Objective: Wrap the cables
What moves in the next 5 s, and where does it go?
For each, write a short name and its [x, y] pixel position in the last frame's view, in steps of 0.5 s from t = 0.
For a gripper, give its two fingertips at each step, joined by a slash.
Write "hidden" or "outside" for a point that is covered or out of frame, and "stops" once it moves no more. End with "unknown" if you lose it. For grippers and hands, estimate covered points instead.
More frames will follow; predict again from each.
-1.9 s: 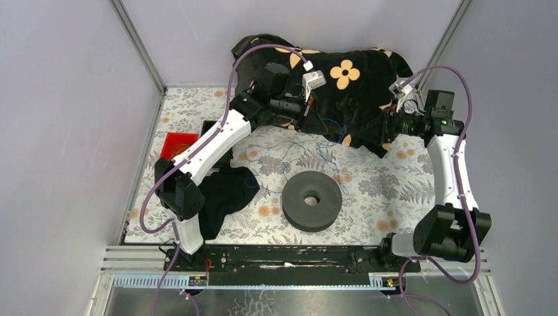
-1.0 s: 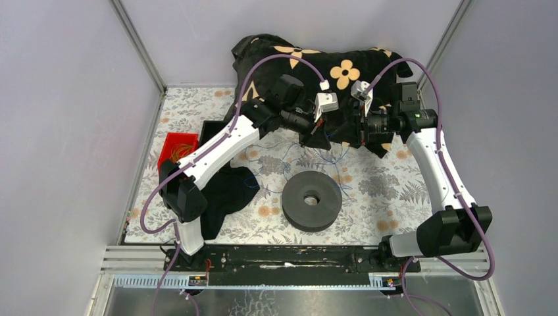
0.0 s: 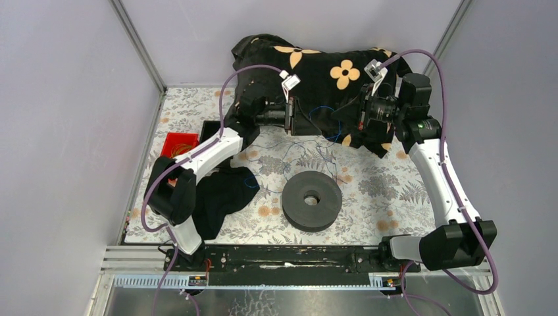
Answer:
thin blue cable: [304, 152] [304, 155] [302, 162] stops
robot's left gripper: [320, 128]/[321, 130] [313, 125]/[313, 125] [316, 140]/[316, 140] [316, 145]/[316, 145] [318, 145]/[318, 145] [317, 145]/[318, 147] [313, 142]/[318, 153] [318, 146]/[319, 148] [315, 139]/[315, 139] [311, 153]/[311, 153] [312, 154]/[312, 154]
robot's right gripper: [332, 114]/[332, 114] [334, 120]/[334, 120] [326, 138]/[330, 129] [322, 140]/[325, 131] [320, 140]/[320, 138] [322, 138]/[322, 138] [325, 137]/[325, 137] [322, 134]/[322, 134] [329, 137]/[329, 137] [325, 145]/[326, 140] [320, 147]/[320, 143]

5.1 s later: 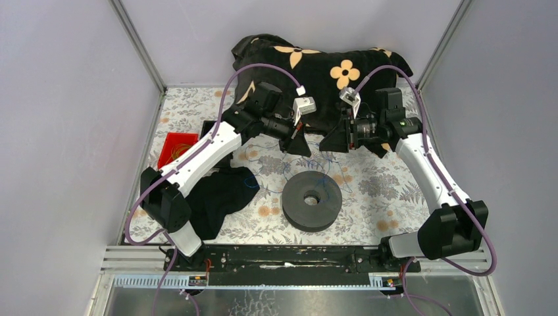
dark grey spool: [311, 201] [311, 201] [311, 201] [311, 201] [311, 201] [311, 201] [311, 201] [312, 201] [321, 198] [326, 186] [324, 184]
thin blue cable: [302, 165] [302, 165] [307, 160] [321, 149] [326, 149] [324, 151] stops
robot's left gripper: [312, 154]/[312, 154] [312, 154]/[312, 154] [310, 152]/[312, 158] [300, 145]/[305, 164] [308, 178]/[305, 201] [313, 202]/[303, 224] [311, 207]/[301, 228] [309, 208]/[301, 226] [322, 200]/[317, 218] [328, 180]/[328, 182] [324, 176]/[326, 175]
robot's right gripper: [319, 148]/[319, 144] [318, 146]/[318, 146] [321, 145]/[321, 145] [409, 80]/[409, 80] [388, 116]/[388, 116] [375, 132]/[375, 132] [374, 131]/[374, 131] [373, 132]/[373, 132] [375, 120]/[375, 120] [366, 117]/[366, 117] [354, 127]/[354, 127]

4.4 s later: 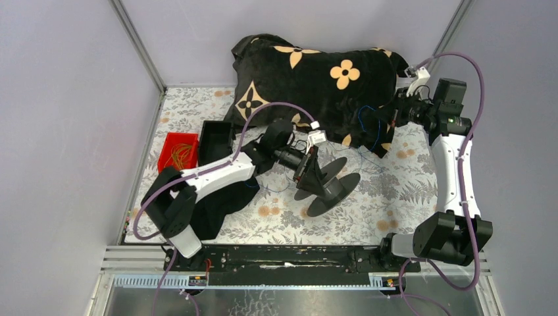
dark grey spool: [327, 186] [325, 185] [322, 184] [320, 182] [315, 182] [313, 180] [314, 178] stops
thin blue cable: [324, 148] [324, 152] [323, 156] [323, 160] [323, 160] [322, 161] [321, 161] [320, 163] [320, 165] stops
robot's left gripper: [327, 185]/[327, 193] [326, 177]/[325, 173] [321, 178]/[325, 178] [321, 179]/[325, 177] [319, 181]/[324, 178] [314, 181]/[320, 180] [309, 178]/[317, 181] [307, 175]/[313, 179] [305, 171]/[311, 178] stops
robot's right gripper: [374, 113]/[374, 113] [354, 127]/[354, 127] [354, 127]/[354, 127] [354, 129]/[354, 129] [352, 130]/[352, 130] [350, 130]/[350, 130] [346, 132]/[346, 132] [342, 133]/[342, 133] [331, 140]/[331, 140] [328, 147]/[328, 147] [324, 157]/[324, 157]

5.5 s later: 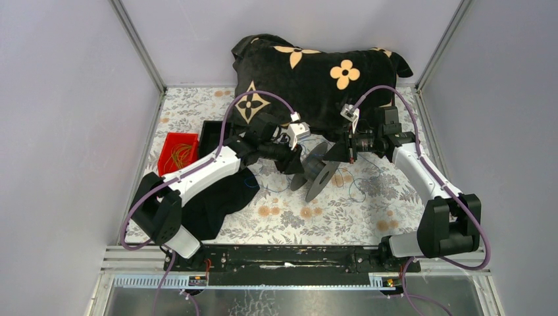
robot's left gripper: [303, 167]/[305, 171] [302, 163]/[308, 173] [308, 160]/[314, 167] [312, 159]/[317, 163] [312, 159]/[315, 161] [314, 161]/[315, 162] [313, 162]/[315, 165] [313, 162]/[316, 166] [314, 164]/[315, 164] [314, 164]/[314, 164] [307, 157]/[307, 157]

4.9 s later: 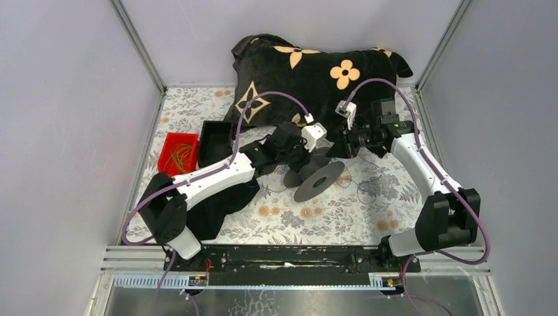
dark grey spool: [314, 175] [299, 157] [296, 147] [294, 137] [292, 129] [290, 128] [290, 131] [291, 118] [284, 111] [281, 109] [288, 119]
thin blue cable: [323, 170] [308, 163] [304, 158] [300, 154] [298, 149] [303, 142] [303, 144] [300, 146] [292, 154] [286, 160] [284, 160]
robot's left gripper: [310, 160]/[310, 160] [294, 143]/[294, 143] [279, 117]/[279, 117] [282, 117]/[282, 117] [279, 114]/[279, 114] [277, 114]/[277, 114] [279, 116]/[279, 116] [277, 104]/[277, 104] [267, 97]/[267, 97] [268, 101]/[268, 101] [276, 110]/[276, 110]
robot's right gripper: [327, 155]/[327, 153] [328, 141]/[335, 133] [329, 146]/[338, 139] [322, 152]/[329, 148] [325, 154]/[325, 154] [343, 123]/[343, 123] [351, 129]/[351, 129] [335, 148]/[335, 148] [313, 161]/[313, 161] [295, 169]/[295, 169] [291, 148]/[291, 148]

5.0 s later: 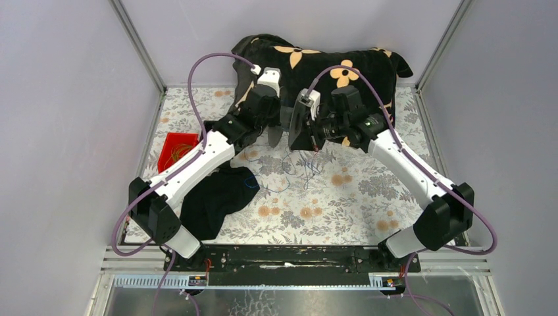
dark grey spool: [288, 120] [290, 130] [289, 132] [287, 131] [284, 127] [281, 124] [280, 123] [281, 121] [280, 120] [278, 116] [276, 109]
thin blue cable: [284, 160] [289, 157] [290, 154] [293, 149] [295, 143] [296, 138] [296, 137] [296, 136] [297, 135] [295, 136] [288, 143]
robot's left gripper: [276, 110]/[276, 110] [280, 119]/[280, 119] [280, 120]/[280, 120] [282, 120]/[282, 120] [273, 116]/[273, 116] [270, 114]/[270, 114] [270, 113]/[270, 113] [270, 112]/[270, 112] [270, 111]/[270, 111] [269, 110]/[269, 110] [264, 104]/[264, 104]
robot's right gripper: [291, 147]/[291, 147] [302, 127]/[302, 127] [309, 118]/[309, 118] [315, 115]/[315, 114] [329, 119]/[332, 118] [330, 127]/[336, 125] [347, 121]/[355, 119] [336, 125]/[346, 121] [332, 124]/[332, 124] [343, 120]/[343, 120] [342, 139]/[342, 139]

